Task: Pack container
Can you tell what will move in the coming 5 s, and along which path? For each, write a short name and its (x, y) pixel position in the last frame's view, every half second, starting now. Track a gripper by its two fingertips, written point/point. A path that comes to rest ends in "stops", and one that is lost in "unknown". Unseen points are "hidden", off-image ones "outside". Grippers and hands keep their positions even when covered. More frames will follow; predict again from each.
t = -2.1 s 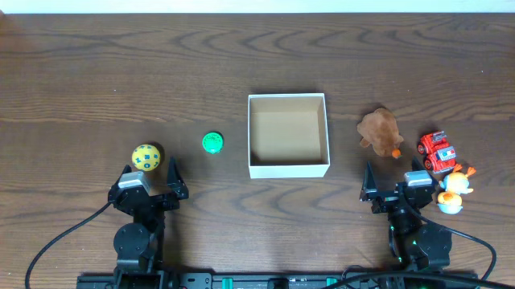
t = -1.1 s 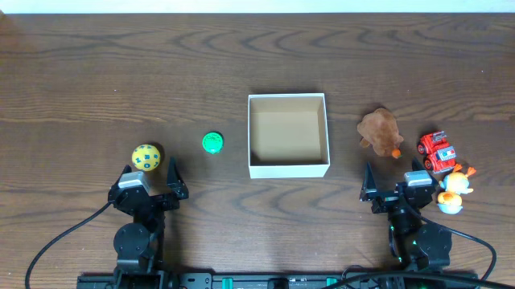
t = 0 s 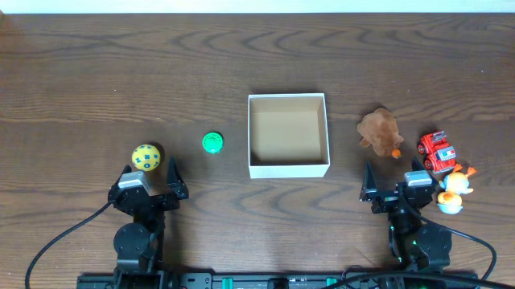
robot's left gripper: (130, 167)/(171, 159) (130, 167)/(171, 159) (130, 167)/(171, 159) (130, 167)/(171, 159) (130, 167)/(171, 159) (125, 164)/(169, 157) (119, 153)/(166, 144) stops
robot's right gripper: (366, 163)/(410, 159) (366, 163)/(410, 159) (366, 163)/(410, 159) (366, 163)/(410, 159) (367, 161)/(411, 157) (374, 155)/(418, 153) (405, 120)/(454, 125) (431, 128)/(476, 130) (422, 141)/(461, 140) (423, 151)/(451, 152) (428, 151)/(446, 152)

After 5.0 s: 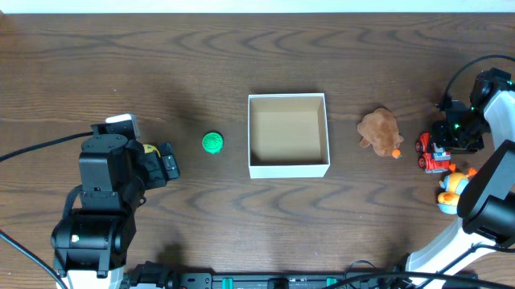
red toy fire truck: (433, 152) (433, 150) (408, 118) (345, 88) (303, 112) (303, 120) (302, 124) stops
brown plush animal: (380, 132) (380, 132) (380, 132) (380, 132) hidden (380, 132) (380, 132) (380, 132) (380, 132) (379, 135) (393, 87)
robot's right gripper: (428, 151)/(446, 152) (430, 148)/(446, 150) (420, 114)/(437, 115) (320, 87)/(337, 85) (296, 122)/(311, 122) (298, 118)/(312, 118) (294, 118)/(319, 119) (313, 80)/(356, 81) (366, 117)/(407, 118) (379, 138)/(384, 138) (393, 91)/(396, 91)

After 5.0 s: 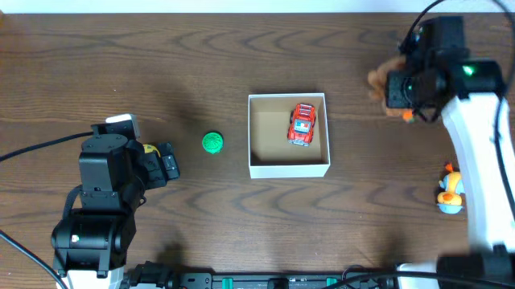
brown plush animal: (393, 87) (318, 97) (284, 120) (282, 123) (279, 126) stops
yellow and blue toy duck: (455, 189) (455, 189) (455, 189) (455, 189) (455, 189) (455, 189) (455, 189) (453, 189) (410, 172) (340, 142) (274, 114)
robot's right gripper: (393, 91)/(396, 91) (303, 96)/(305, 96) (285, 121)/(288, 122) (278, 128)/(291, 130) (264, 110)/(302, 114) (399, 88)/(441, 115) (459, 150)/(490, 185) (442, 184)/(463, 212) (444, 200)/(444, 200) (392, 106)/(392, 106) (282, 118)/(282, 118)

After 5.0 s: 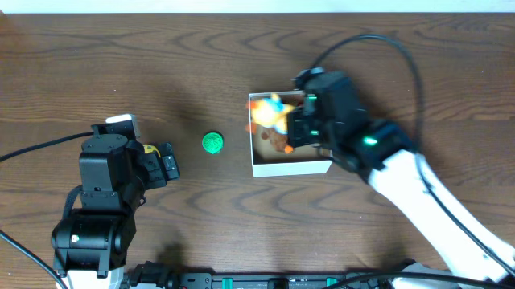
yellow and blue toy duck: (275, 115) (261, 113) (265, 128) (269, 140) (257, 135) (259, 140) stops
robot's left gripper: (121, 154)/(168, 145) (121, 154)/(168, 146) (121, 154)/(168, 146) (121, 154)/(168, 146) (121, 154)/(168, 146) (121, 154)/(168, 146) (121, 154)/(168, 145) (114, 136)/(158, 122) (127, 163)/(161, 146) (142, 167)/(157, 159) (139, 160)/(155, 153)
robot's right gripper: (285, 118)/(285, 118) (272, 124)/(272, 124) (275, 142)/(275, 142) (273, 142)/(296, 145) (265, 130)/(303, 132) (265, 112)/(305, 107) (382, 92)/(424, 107) (414, 121)/(454, 142) stops

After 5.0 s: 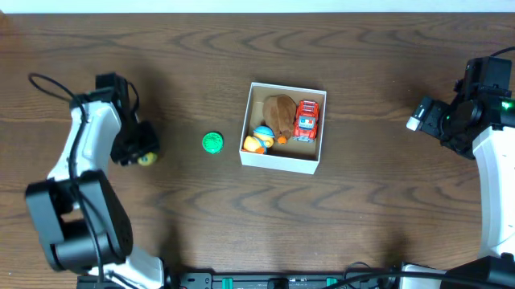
yellow ball with blue marks: (145, 153) (213, 91) (278, 109) hidden (297, 150) stops
robot's left gripper: (139, 155)/(154, 149) (218, 97)/(236, 99) (284, 130)/(297, 136) (271, 126)/(306, 139) (170, 92)/(214, 88) (188, 130)/(224, 125) (193, 145)/(227, 141) (196, 148)/(221, 145) (200, 150)/(217, 148) (216, 98)/(235, 97) (257, 95)/(275, 100)

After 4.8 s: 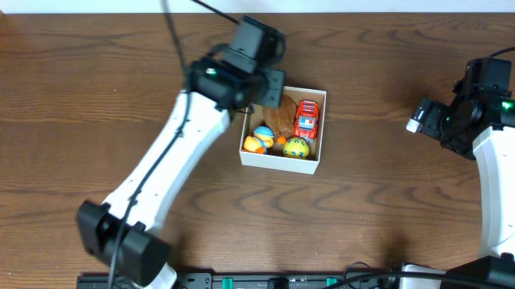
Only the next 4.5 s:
red toy fire truck: (306, 120) (306, 120) (306, 120) (306, 120) (306, 120) (301, 118) (295, 114) stops
brown plush animal: (280, 117) (280, 117) (280, 117) (280, 117) (280, 117) (276, 117) (269, 116) stops
green round toy: hidden (258, 118) (257, 120) (258, 119) (258, 119) (254, 121) (248, 123) stops
robot's left gripper: (260, 84)/(280, 89) (245, 97)/(277, 105) (220, 92)/(260, 98) (126, 88)/(171, 78) (122, 90)/(166, 79) (122, 90)/(166, 79) (122, 90)/(166, 79) (122, 89)/(166, 79) (124, 95)/(172, 87) (123, 172)/(171, 164)
robot's right gripper: (413, 123)/(454, 143) (413, 123)/(454, 143) (410, 120)/(451, 138) (360, 98)/(396, 99) (355, 108)/(355, 108) (323, 93)/(324, 93) (310, 94)/(320, 94) (344, 84)/(381, 87) (390, 88)/(438, 95) (412, 149)/(461, 165)

